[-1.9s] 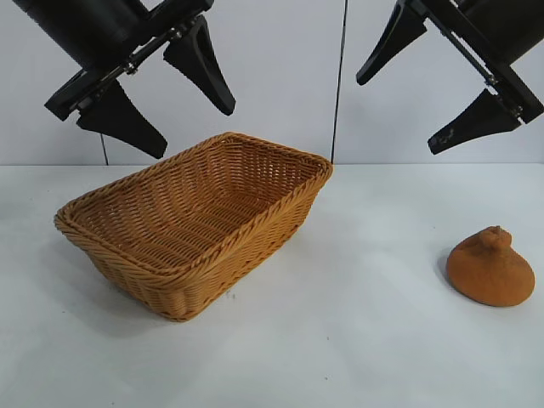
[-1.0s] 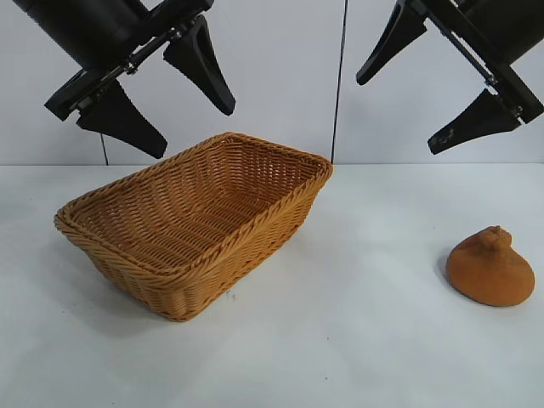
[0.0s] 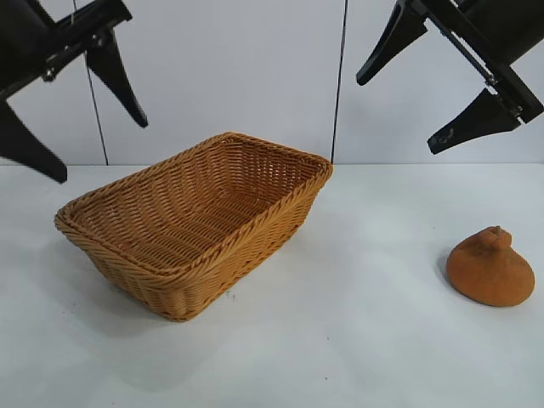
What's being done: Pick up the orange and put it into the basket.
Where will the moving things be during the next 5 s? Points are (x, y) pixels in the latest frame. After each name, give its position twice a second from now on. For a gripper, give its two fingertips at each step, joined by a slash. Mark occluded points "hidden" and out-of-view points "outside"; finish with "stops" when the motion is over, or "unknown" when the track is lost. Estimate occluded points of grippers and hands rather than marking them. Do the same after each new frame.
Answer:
wicker basket: (194, 224) (194, 224) (194, 224) (224, 184) (249, 197) (266, 237) (269, 246) stops
robot's left gripper: (84, 178)/(137, 145) (94, 272)/(140, 233) (111, 323)/(148, 287) (131, 279)/(137, 274) (135, 221)/(143, 219) (158, 241)/(165, 240) (149, 262)/(180, 255) (135, 150)/(182, 144) (54, 99)/(103, 97) outside/(2, 92) outside

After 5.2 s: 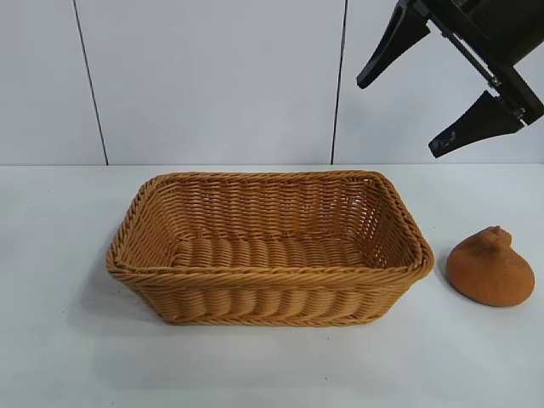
soft toy orange: (490, 269) (490, 269) (490, 269) (490, 269) (490, 269) (503, 228) (499, 127) (378, 104) (284, 155) (286, 224) (288, 254)
robot's right gripper: (372, 116)/(418, 156) (372, 116)/(418, 156) (407, 100)/(458, 128) (494, 155)/outside (471, 260)/(529, 273) (501, 257)/(504, 258) (519, 135)/(522, 136) (361, 111)/(364, 112) (286, 157)/(289, 157) (283, 250)/(299, 252) (278, 184)/(334, 189)

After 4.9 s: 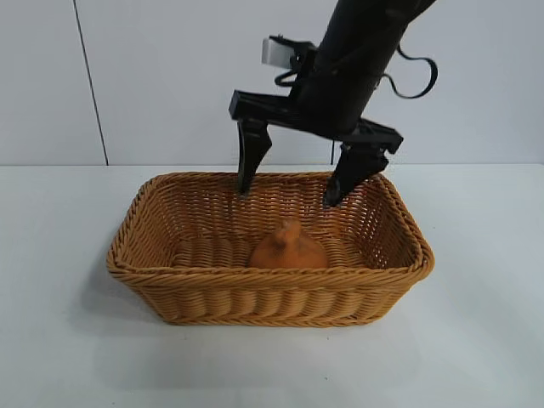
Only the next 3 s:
robot's right gripper: (264, 206)/(317, 213) (377, 162)/(439, 158) outside (531, 146)/outside (508, 164)/outside outside outside

